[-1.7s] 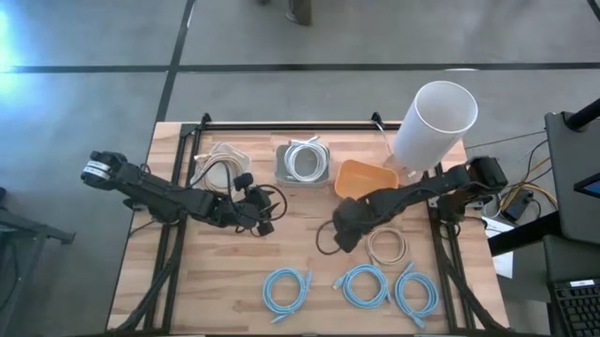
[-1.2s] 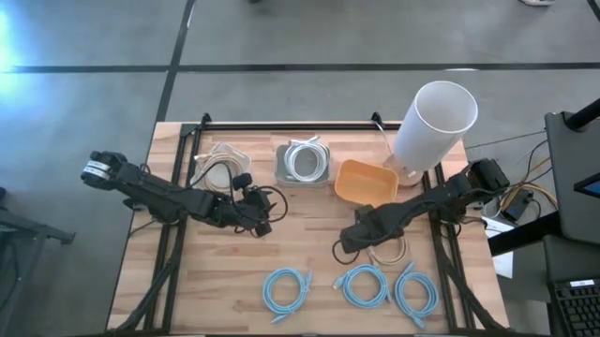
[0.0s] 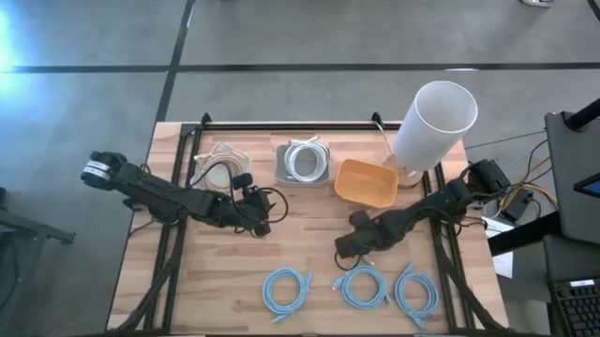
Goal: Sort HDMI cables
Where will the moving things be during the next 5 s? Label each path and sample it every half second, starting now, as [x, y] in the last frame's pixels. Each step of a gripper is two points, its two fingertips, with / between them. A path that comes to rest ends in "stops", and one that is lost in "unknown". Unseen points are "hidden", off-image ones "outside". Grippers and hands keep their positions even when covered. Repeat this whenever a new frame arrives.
beige coiled cable: [378, 239] [333, 218] [322, 198] [317, 193] [311, 191] [297, 189] [252, 186] [227, 175] [223, 168] stops
robot's left gripper: [270, 192]/[274, 202] [270, 192]/[274, 202] [284, 206]/[286, 216] [294, 208]/[296, 218] [297, 203]/[299, 213] [299, 206]/[299, 208] [283, 199]/[284, 201] [239, 181]/[239, 182] [226, 179]/[227, 180] [227, 184]/[228, 185] [224, 184]/[227, 188]
robot's right gripper: [352, 245]/[353, 244] [322, 243]/[322, 241] [316, 215]/[317, 213] [301, 214]/[302, 212] [298, 214]/[298, 211] [297, 212]/[298, 208] stops

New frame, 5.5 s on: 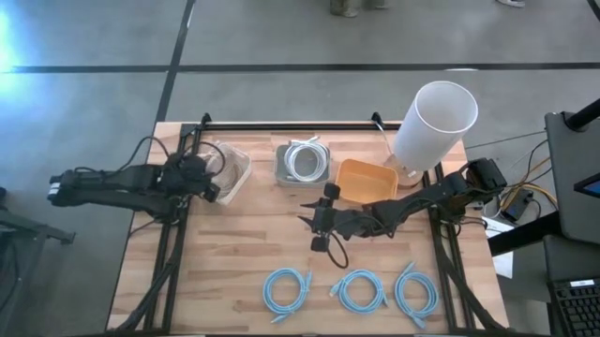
beige coiled cable: [223, 169] [223, 170] [226, 171] [234, 173] [235, 176] stops
clear plastic container: [223, 174] [223, 174] [227, 175] [235, 178] stops
beige coiled cable: [223, 174] [223, 174] [226, 175] [234, 178] stops
robot's left gripper: [207, 168]/[212, 171] [207, 177]/[212, 180] [212, 177]/[213, 177] [220, 179]/[222, 180] [224, 184]/[225, 185] [223, 188]/[226, 190] [219, 194]/[224, 197] [218, 194]/[223, 197] [223, 186]/[227, 189] [244, 177]/[246, 184] [253, 187]/[255, 194]
robot's right gripper: [298, 215]/[301, 206] [298, 212]/[301, 203] [298, 211]/[301, 203] [298, 211]/[301, 202] [298, 209]/[301, 201] [298, 208]/[301, 200] [298, 208]/[301, 200] [296, 219]/[298, 209] [296, 237]/[296, 226] [288, 260]/[286, 250] [286, 278]/[284, 269]

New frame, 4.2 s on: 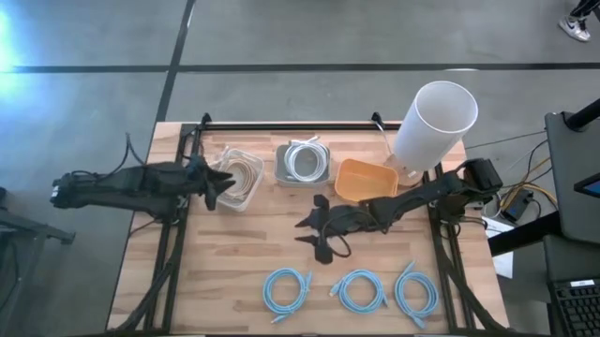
blue coiled cable: [286, 292] [286, 291] [287, 289] [289, 287] [312, 246] [340, 192] [351, 180] [359, 177] stops
robot's left gripper: [233, 179]/[236, 184] [248, 182]/[250, 190] [257, 190]/[259, 197] [257, 192]/[259, 199] [258, 192]/[259, 198] [257, 187]/[259, 194] stops
robot's right gripper: [295, 238]/[296, 227] [287, 271]/[285, 261] [285, 276]/[284, 267] [286, 270]/[286, 268] [312, 236]/[312, 234] [351, 175]/[352, 174] [375, 166]/[376, 165] [382, 169]/[384, 168] [381, 166]/[382, 165] [377, 168]/[382, 164] [366, 174]/[375, 168]

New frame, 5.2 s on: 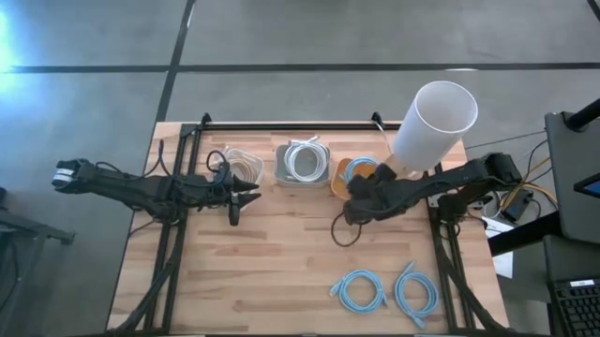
blue coiled cable: [360, 291] [360, 291] [360, 291] [360, 291] [361, 289] [356, 279] [355, 233] [356, 177] [363, 179] [365, 183] [365, 185]
robot's right gripper: [355, 188]/[363, 180] [361, 247]/[364, 237] [371, 274]/[373, 264] [362, 281]/[364, 272] [363, 276]/[364, 267] [360, 267]/[361, 265] [352, 210]/[354, 207] [362, 171]/[364, 168] [374, 173]/[377, 170] [377, 178]/[380, 175] [366, 182]/[372, 175]

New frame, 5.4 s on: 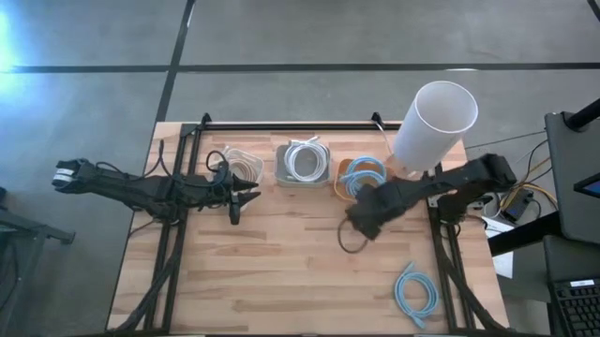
blue coiled cable: [416, 295] [416, 295] [416, 295] [416, 295] [415, 296] [411, 291] [404, 281] [394, 262] [370, 212] [359, 179] [367, 174]
robot's left gripper: [257, 184]/[259, 191] [257, 184]/[259, 191] [257, 184]/[259, 191] [254, 168]/[257, 175] [254, 164]/[258, 171] stops
robot's right gripper: [375, 210]/[380, 203] [400, 243]/[407, 237] [394, 257]/[400, 253] [397, 287]/[405, 284] [395, 305]/[403, 303] [398, 298]/[407, 295] [396, 292]/[402, 289] [372, 270]/[374, 269] [348, 223]/[350, 221] [343, 187]/[344, 184] [359, 187]/[360, 185]

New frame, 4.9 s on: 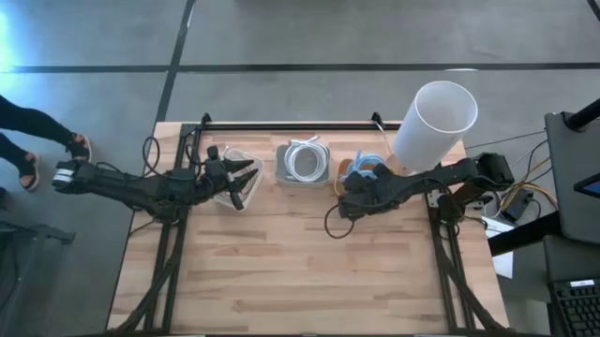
robot's left gripper: [253, 160]/[257, 168] [253, 160]/[257, 168] [253, 160]/[257, 168] [251, 169]/[254, 177] [242, 173]/[245, 181] [240, 180]/[242, 188] [233, 178]/[235, 186] stops
robot's right gripper: [356, 186]/[358, 184] [359, 191]/[362, 188] [346, 190]/[352, 183] [341, 190]/[344, 181] [348, 203]/[348, 194] [365, 202]/[364, 194] [376, 204]/[375, 196] [382, 205]/[381, 198] [382, 211]/[380, 204] stops

